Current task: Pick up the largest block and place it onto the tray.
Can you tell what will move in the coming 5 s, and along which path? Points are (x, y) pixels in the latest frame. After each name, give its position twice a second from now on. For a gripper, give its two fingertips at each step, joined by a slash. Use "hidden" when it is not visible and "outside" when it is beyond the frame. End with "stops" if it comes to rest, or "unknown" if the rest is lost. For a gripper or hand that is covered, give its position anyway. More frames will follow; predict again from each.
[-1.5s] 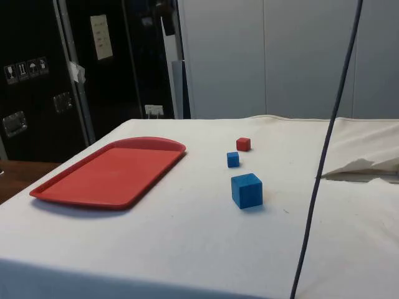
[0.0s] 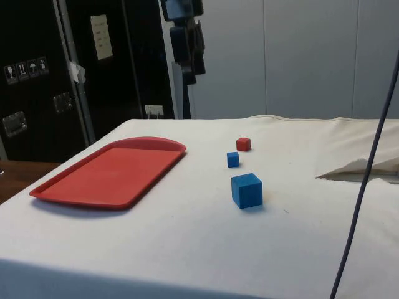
large blue block: (247, 191) (247, 191) (247, 191) (247, 191) (247, 190) (246, 190) (242, 185) (232, 173) (218, 158) (198, 155) (183, 152)
black robot gripper: (190, 82)/(199, 72) (206, 107)/(212, 95) (221, 131)/(224, 117) (235, 153)/(235, 137) (242, 170)/(240, 155) (247, 186)/(244, 173) (246, 191)/(243, 180) (234, 179)/(233, 168) (219, 164)/(219, 154) (199, 161)/(202, 151) (183, 158)/(186, 148)

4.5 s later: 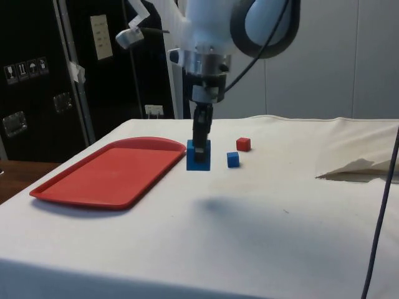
large blue block: (198, 155) (183, 152) (164, 143) (151, 134) (143, 128) (136, 131) (134, 138) (128, 149) (128, 159) stops
black robot gripper: (199, 161)/(202, 151) (183, 158)/(186, 148) (163, 149)/(168, 140) (150, 140)/(156, 131) (141, 133)/(147, 125) (134, 137)/(141, 128) (132, 145)/(139, 136) (126, 154)/(133, 146) (122, 161)/(134, 148) (120, 161)/(135, 146) (115, 145)/(132, 132)

